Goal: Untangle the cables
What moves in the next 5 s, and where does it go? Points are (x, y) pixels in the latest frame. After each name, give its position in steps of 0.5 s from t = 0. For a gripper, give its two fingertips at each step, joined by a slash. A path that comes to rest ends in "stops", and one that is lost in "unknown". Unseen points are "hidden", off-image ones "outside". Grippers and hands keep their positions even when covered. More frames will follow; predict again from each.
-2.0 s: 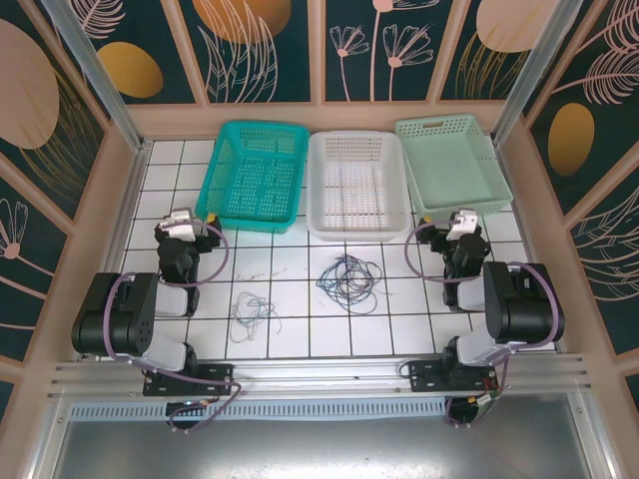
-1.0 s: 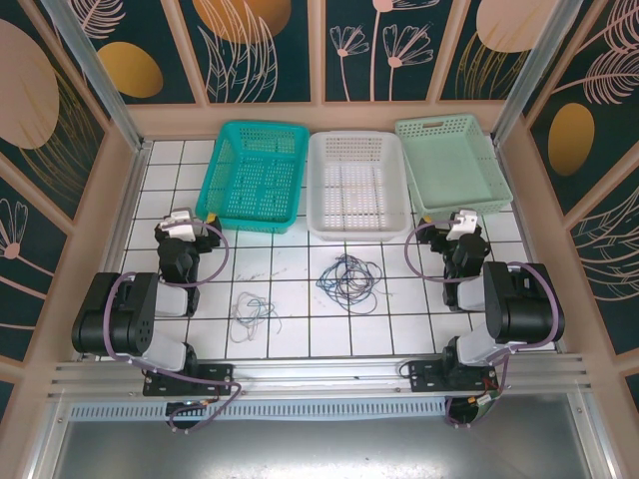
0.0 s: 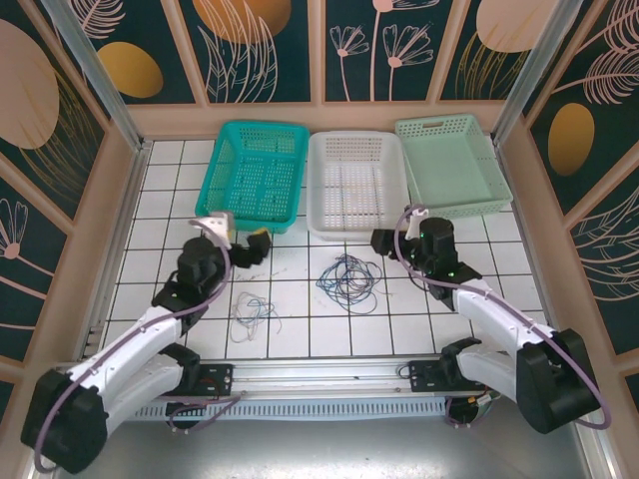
dark purple cable: (350, 274) (350, 274) (350, 273) (350, 271) (349, 267) (346, 257) (345, 245) (345, 231) (345, 218) (343, 209) (341, 200)
robot's left gripper: (233, 227)/(264, 229) (303, 252)/(324, 264) (328, 260)/(341, 269) (337, 265)/(337, 265) (344, 238)/(344, 238) (343, 219)/(343, 219) (340, 208)/(340, 208) (341, 202)/(341, 202) (334, 186)/(334, 186) (336, 177)/(336, 177) (323, 157)/(323, 157)
robot's right gripper: (375, 231)/(395, 232) (370, 246)/(389, 249) (370, 249)/(390, 252) (374, 248)/(397, 250) (377, 242)/(400, 243) (373, 243)/(395, 240) (370, 247)/(391, 243) (350, 249)/(375, 242) (349, 248)/(374, 242) (344, 262)/(369, 258) (361, 274)/(376, 275)

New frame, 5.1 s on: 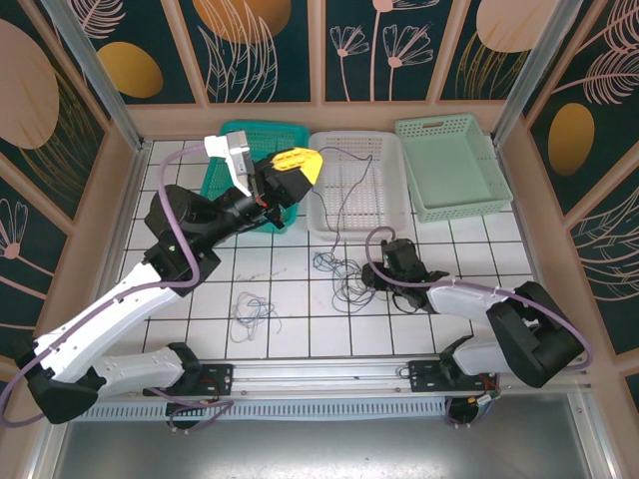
dark purple cable: (340, 199) (329, 185) (331, 179) (332, 178) (327, 182) (311, 187) (318, 188) (318, 187) (318, 187) (311, 157) (312, 118)
robot's left gripper: (318, 155)/(318, 155) (294, 140)/(294, 140) (297, 131)/(297, 131) (304, 130)/(304, 130) (307, 136)/(307, 136) (283, 145)/(283, 145) (282, 147)/(282, 147) (285, 145)/(285, 145) (285, 145)/(285, 145) (282, 131)/(282, 131) (270, 12)/(270, 12)
robot's right gripper: (366, 272)/(379, 273) (370, 268)/(385, 271) (357, 251)/(380, 246) (330, 273)/(352, 261) (326, 262)/(340, 254) (354, 247)/(354, 247) (332, 275)/(352, 263) (330, 299)/(348, 288) (335, 304)/(353, 293) (337, 295)/(338, 294) (341, 299)/(342, 299)

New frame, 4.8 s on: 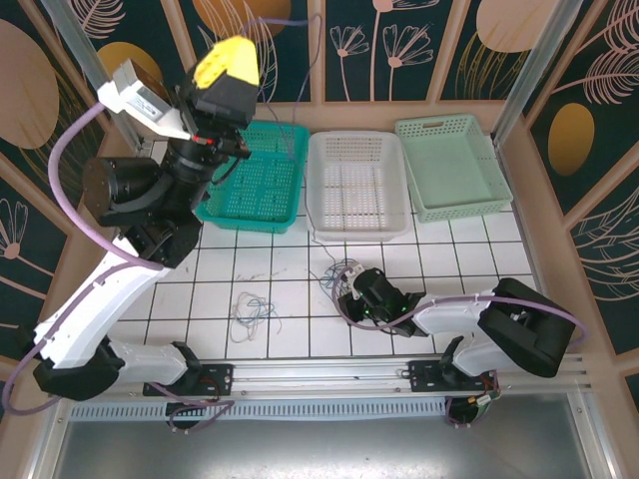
dark purple cable: (301, 112) (330, 128) (359, 136) (364, 131) (365, 130) (364, 131) (361, 139) (361, 157) (361, 175) (356, 190) (354, 189)
robot's left gripper: (245, 41)/(245, 41) outside outside outside (346, 7)/(346, 7) (343, 6)/(343, 6) (346, 4)/(346, 4) (356, 27)/(356, 27) (364, 120)/(364, 120) (344, 131)/(357, 133) (318, 155)/(346, 159)
robot's right gripper: (341, 299)/(341, 299) (341, 300)/(342, 299) (338, 295)/(339, 295) (327, 298)/(347, 287) (350, 260)/(373, 253) (352, 252)/(375, 247) (358, 257)/(380, 253) (360, 261)/(382, 258) (362, 268)/(385, 266) stops

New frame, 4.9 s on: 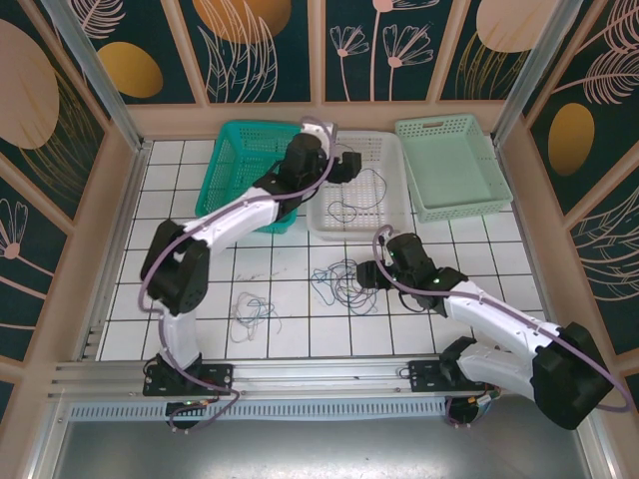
blue cable: (338, 284) (338, 284) (338, 284) (338, 284) (338, 284) (338, 284) (338, 283) (338, 280) (337, 271) (338, 263) (338, 257)
robot's left gripper: (328, 151)/(355, 154) (298, 194)/(321, 194) (309, 255)/(328, 251) (316, 278)/(331, 272) (312, 278)/(327, 273) (305, 285)/(319, 280) (314, 282)/(322, 279) (318, 272)/(318, 272) (316, 257)/(316, 257) (322, 254)/(322, 254) (329, 253)/(329, 253)
robot's right gripper: (362, 270)/(384, 268) (360, 267)/(382, 264) (364, 257)/(389, 256) (366, 255)/(391, 253) (368, 254)/(394, 253) (368, 254)/(394, 253) (369, 253)/(395, 252) (367, 254)/(393, 253) (357, 248)/(380, 245) (345, 261)/(370, 253) (343, 258)/(370, 249)

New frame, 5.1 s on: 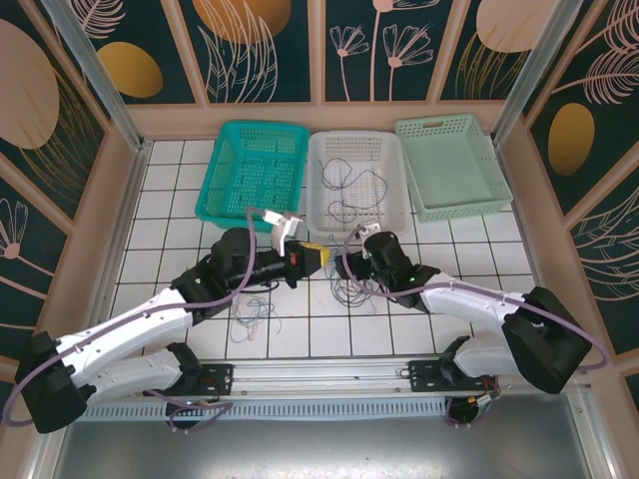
blue cable: (338, 256) (338, 245) (344, 235) (339, 224) (334, 213) (329, 203) (334, 206) (339, 210) (344, 213) (349, 208) (354, 199)
robot's left gripper: (328, 252)/(328, 252) (321, 239)/(321, 239) (332, 231)/(332, 231) (335, 220)/(335, 220) (307, 198)/(307, 198) (318, 190)/(318, 190) (330, 188)/(330, 188) (334, 197)/(334, 197) (342, 205)/(342, 205) (351, 214)/(351, 214) (340, 204)/(359, 226)
robot's right gripper: (341, 256)/(368, 248) (348, 252)/(373, 247) (340, 248)/(365, 241) (327, 243)/(350, 236) (345, 262)/(366, 257) (361, 245)/(388, 240) (367, 211)/(395, 204) (356, 210)/(382, 194) (349, 214)/(373, 192) (342, 202)/(362, 184) (354, 182)/(354, 181)

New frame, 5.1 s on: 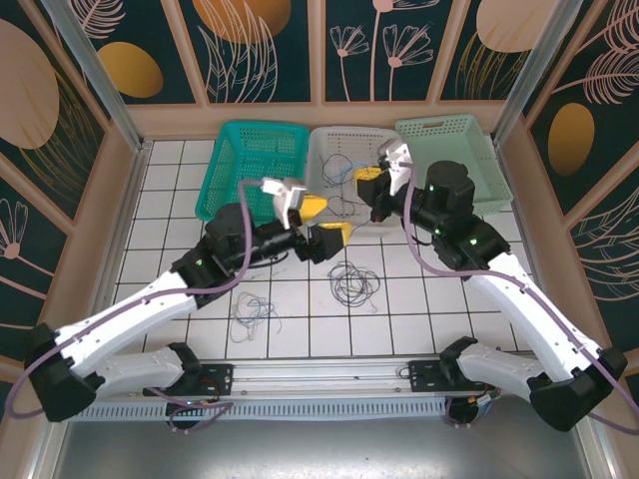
blue cable: (355, 198) (350, 192) (348, 195) (346, 200) (345, 202) (345, 202) (342, 203) (342, 204) (353, 190) (357, 189) (358, 193)
robot's left gripper: (327, 203)/(349, 225) (300, 199)/(327, 220) (311, 193)/(337, 211) (321, 178)/(344, 194) (307, 171)/(334, 183) (305, 165)/(338, 176) (308, 158)/(329, 165) (320, 164)/(327, 166) (324, 179)/(330, 181) (322, 190)/(327, 192) (318, 202)/(320, 203)
robot's right gripper: (355, 176)/(356, 175) (352, 167)/(353, 166) (346, 171)/(347, 171) (344, 175)/(345, 174) (343, 176)/(344, 175) (342, 176)/(342, 176) (338, 180)/(338, 180) (337, 181)/(338, 181) (362, 159)/(363, 159) (371, 155)/(371, 155) (379, 163)/(379, 163)

